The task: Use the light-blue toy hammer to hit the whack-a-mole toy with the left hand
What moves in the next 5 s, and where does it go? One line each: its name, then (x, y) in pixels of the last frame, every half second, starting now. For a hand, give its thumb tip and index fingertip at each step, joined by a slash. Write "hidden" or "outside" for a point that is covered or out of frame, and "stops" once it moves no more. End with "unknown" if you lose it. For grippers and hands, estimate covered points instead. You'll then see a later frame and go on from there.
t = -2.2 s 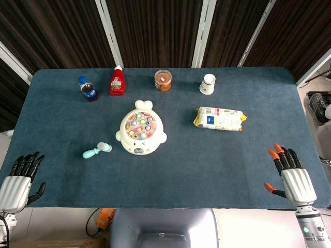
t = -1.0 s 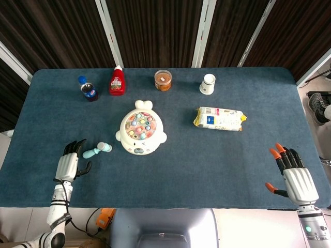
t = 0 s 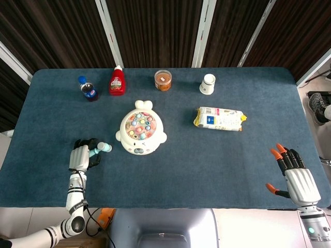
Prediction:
light-blue toy hammer: (98, 150) (98, 150) (98, 150) (98, 150) (98, 150) (98, 149) (96, 150) (95, 147) (99, 139) (106, 130) (123, 127)
left robot hand: (99, 154)/(98, 141) (101, 153)/(100, 141) (102, 153)/(101, 141) (101, 152)/(98, 142) (101, 152)/(99, 142) (101, 151)/(98, 142) (100, 152)/(96, 143) (98, 149)/(94, 141) (102, 141)/(98, 132) (110, 133)/(104, 122) (126, 129)/(122, 118)

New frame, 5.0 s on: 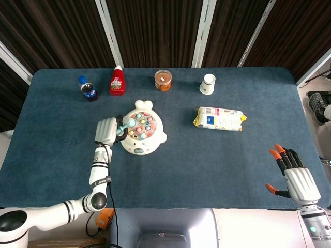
light-blue toy hammer: (123, 127) (131, 125) (133, 127) (133, 128) (128, 123) (125, 122) (127, 123) (126, 127) (107, 140) (99, 148) (98, 150)
left robot hand: (126, 129)/(122, 118) (134, 128)/(131, 117) (136, 130)/(133, 119) (135, 131)/(133, 120) (130, 126)/(128, 115) (128, 125)/(125, 113) (130, 126)/(128, 115) (128, 130)/(126, 118) (109, 143)/(107, 132) (101, 150)/(100, 140) (101, 153)/(99, 143)

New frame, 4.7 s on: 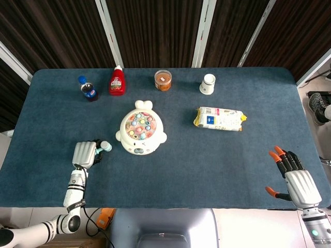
left robot hand: (101, 152)/(100, 142) (100, 153)/(99, 143) (99, 154)/(99, 144) (99, 155)/(100, 143) (99, 155)/(101, 139) (99, 154)/(101, 135) (99, 154)/(100, 134) (100, 161)/(101, 136) (100, 159)/(100, 134) (86, 162)/(85, 134) (56, 191)/(55, 163)
right robot hand: (266, 187)/(269, 151) (266, 187)/(270, 151) (266, 187)/(270, 151) (267, 187)/(270, 151) (267, 188)/(271, 151) (267, 188)/(271, 151) (266, 187)/(270, 151) (266, 188)/(270, 151) (266, 188)/(269, 152) (266, 188)/(270, 151) (263, 191)/(265, 157)

